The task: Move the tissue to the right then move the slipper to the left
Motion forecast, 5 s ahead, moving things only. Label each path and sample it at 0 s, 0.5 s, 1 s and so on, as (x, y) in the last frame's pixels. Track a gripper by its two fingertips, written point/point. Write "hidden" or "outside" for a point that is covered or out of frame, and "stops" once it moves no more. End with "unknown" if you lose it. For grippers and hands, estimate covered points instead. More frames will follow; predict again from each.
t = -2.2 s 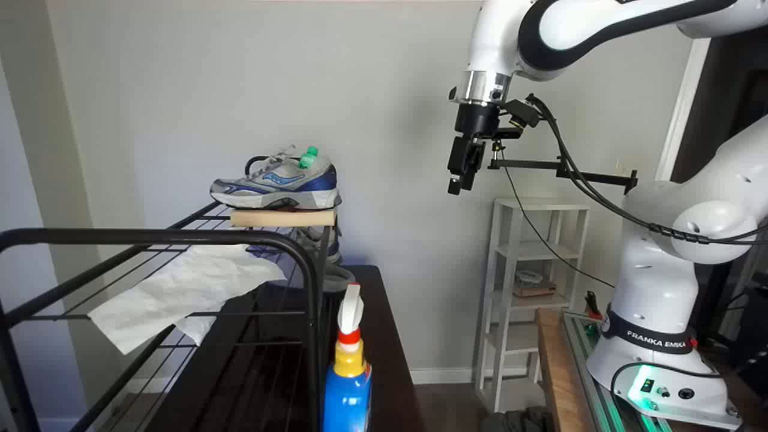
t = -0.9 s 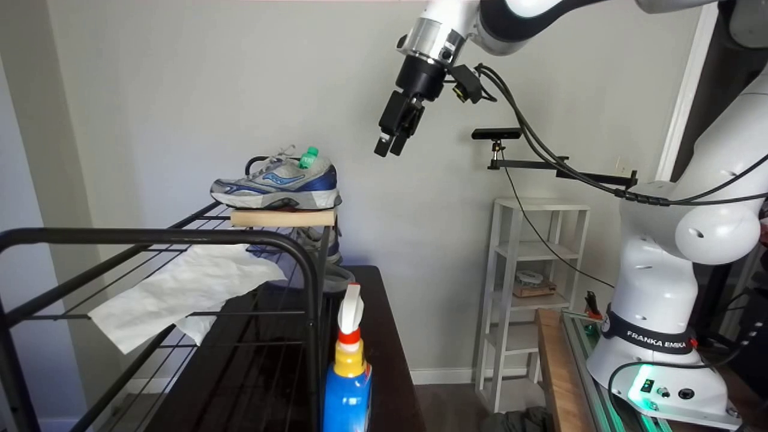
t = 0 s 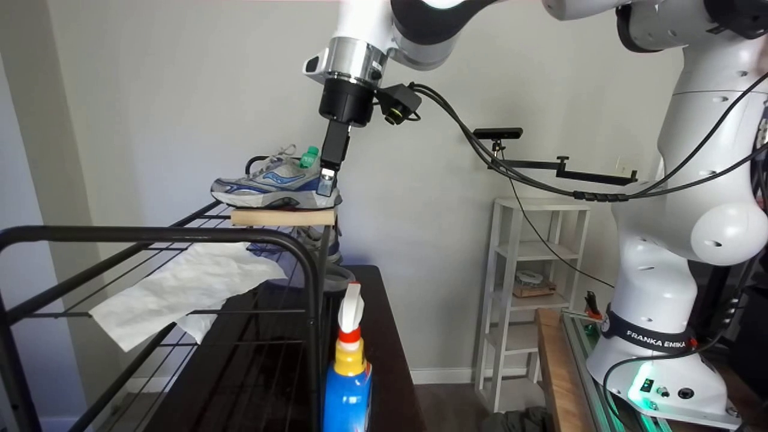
white tissue: (186, 295) (186, 295) (186, 295) (186, 295) (186, 295) (186, 295) (187, 294) (192, 285) (197, 276) (236, 218) (276, 160)
gripper: (326, 190)/(322, 195) (319, 198)/(312, 200) (298, 229)/(286, 226) (291, 246)/(276, 247) (278, 253)/(263, 256) (270, 258)/(257, 263) (264, 270)/(256, 273) (261, 274)/(261, 274) (258, 230)/(258, 230) (278, 120)/(278, 119) (301, 98)/(301, 97)

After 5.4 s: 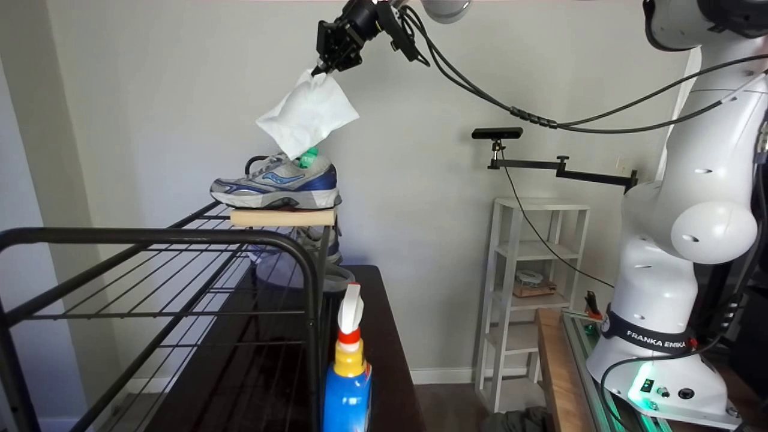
white tissue: (307, 114) (335, 102) (339, 106) (355, 112) (344, 118) (336, 126) (326, 135) (314, 142) (304, 141) (298, 144) (286, 151)
gripper: (315, 80)/(315, 79) (339, 72)/(339, 71) (344, 78)/(343, 77) (354, 87)/(353, 87) (340, 94)/(340, 94) (336, 102)/(336, 102) (327, 113)/(327, 113) (310, 121)/(310, 121) (303, 119)/(303, 119) (297, 121)/(297, 121) (288, 132)/(287, 132)

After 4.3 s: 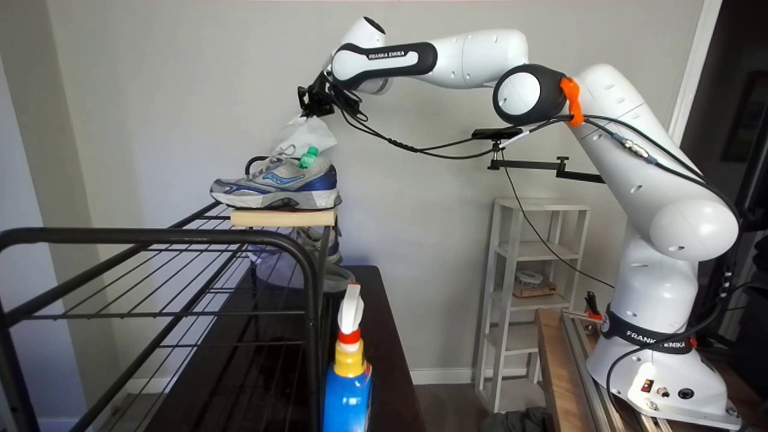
white tissue: (304, 142) (286, 148) (288, 156) (283, 163) (288, 166) (295, 166) (297, 166) (295, 167) (292, 168) (290, 169) (299, 164)
gripper: (303, 119)/(302, 119) (287, 129)/(287, 129) (294, 138)/(294, 138) (289, 155)/(289, 154) (300, 165)/(300, 165) (312, 165)/(312, 165) (320, 165)/(320, 165) (311, 157)/(311, 157) (296, 165)/(295, 165) (298, 173)/(298, 173) (309, 148)/(308, 147)

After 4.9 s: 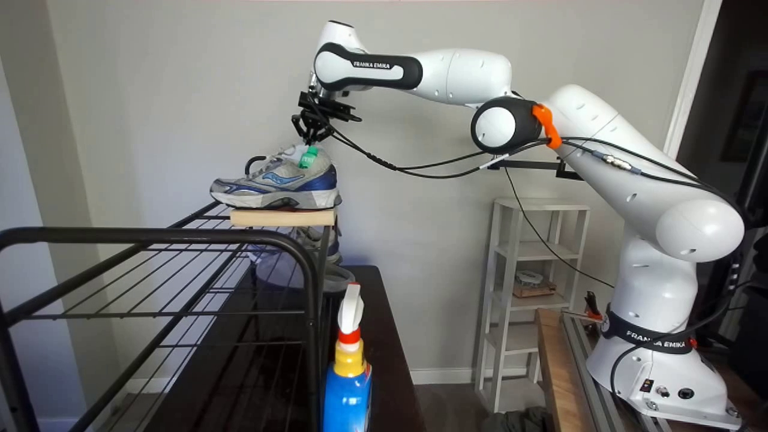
gripper: (307, 150)/(307, 150) (307, 147)/(306, 147) (306, 153)/(306, 153) (303, 162)/(302, 162) (308, 172)/(307, 172) (311, 172)/(311, 172) (310, 177)/(310, 177) (317, 179)/(307, 177) (317, 167)/(292, 165) (317, 152)/(289, 151) (325, 158)/(299, 162)

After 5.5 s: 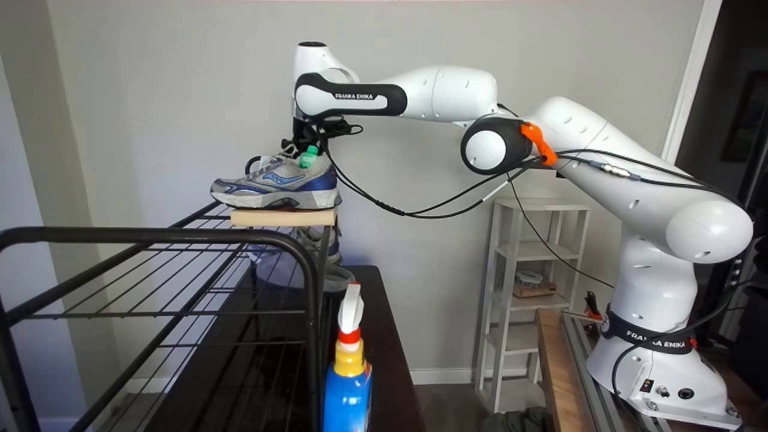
gray slipper: hidden hidden hidden hidden hidden (265, 166) (248, 145) (233, 134) (227, 145) (227, 181) (215, 199)
gripper: (316, 164)/(293, 170) (314, 164)/(290, 171) (304, 165)/(284, 172) (298, 173)/(289, 176) (289, 173)/(288, 173) (265, 168)/(264, 168) (272, 129)/(271, 128) (260, 110)/(259, 109) (238, 137)/(237, 137) (236, 173)/(236, 173) (215, 195)/(214, 195)

